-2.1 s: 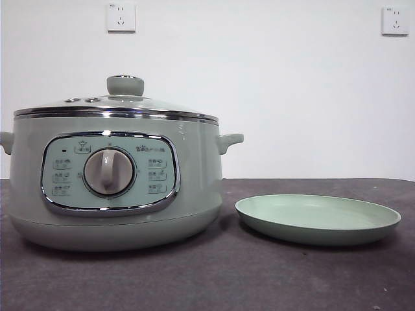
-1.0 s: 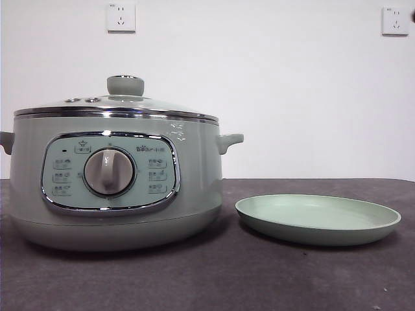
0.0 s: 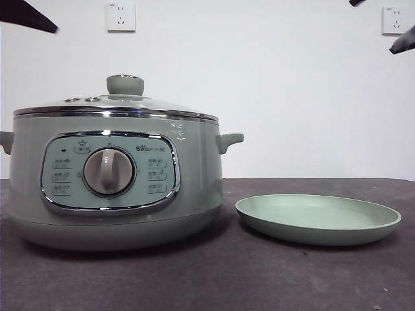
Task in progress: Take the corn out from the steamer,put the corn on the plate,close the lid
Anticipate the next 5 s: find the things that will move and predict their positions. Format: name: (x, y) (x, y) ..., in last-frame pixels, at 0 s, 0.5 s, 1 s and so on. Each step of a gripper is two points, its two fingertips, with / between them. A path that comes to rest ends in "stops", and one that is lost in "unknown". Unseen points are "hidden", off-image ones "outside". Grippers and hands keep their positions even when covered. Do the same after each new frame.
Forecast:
glass steamer lid with knob: (116, 104) (116, 104) (116, 104) (108, 91) (87, 60) hidden hidden hidden hidden (38, 0) (40, 0)
yellow corn cob: hidden hidden hidden hidden hidden hidden hidden hidden hidden (308, 154) (303, 210)
left gripper: (57, 30)/(84, 0) (95, 72)/(136, 54) (106, 95)/(146, 85) (104, 79)/(134, 73) (84, 40)/(113, 36) outside outside outside outside outside outside
right gripper: (351, 5)/(391, 51) (351, 5)/(392, 52) (351, 5)/(392, 52) (339, 3)/(378, 51) (308, 0)/(340, 48) (195, 31)/(239, 73) (113, 130)/(159, 138) (127, 144)/(150, 147) (220, 129)/(240, 122) (293, 165)/(315, 152) (287, 221)/(318, 211)

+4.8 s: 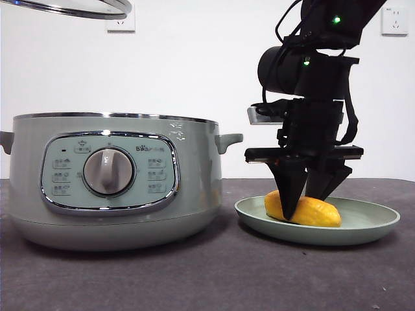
glass steamer lid with knob: (39, 0) (41, 0) (65, 10) (95, 59) (124, 97) (126, 100) (126, 100) (117, 95) (111, 95) (115, 101) (115, 102)
left gripper: outside outside outside (90, 35)/(122, 34) (121, 81)/(151, 77) (123, 87)/(154, 82) (122, 87)/(152, 82) (114, 81)/(145, 76) (109, 81)/(140, 77) (112, 90)/(143, 85) (111, 92)/(143, 87)
right gripper: (289, 220)/(309, 209) (286, 222)/(328, 212) (282, 140)/(330, 141) (304, 62)/(355, 70) (321, 46)/(373, 56) (325, 48)/(377, 58) stops

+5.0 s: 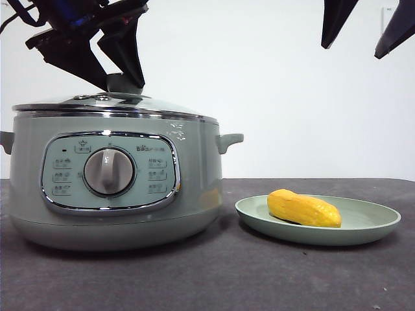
left gripper: (112, 92)/(143, 87) (106, 91)/(151, 82) outside outside (7, 79)/(14, 74) (1, 76)/(8, 71) outside outside outside outside outside
right gripper: (326, 48)/(377, 58) (326, 48)/(377, 58) (354, 29)/(379, 36) (383, 28)/(391, 34) (402, 47)/(408, 53) (402, 47)/(409, 53) (403, 47)/(409, 53) (403, 47)/(409, 54) outside outside outside

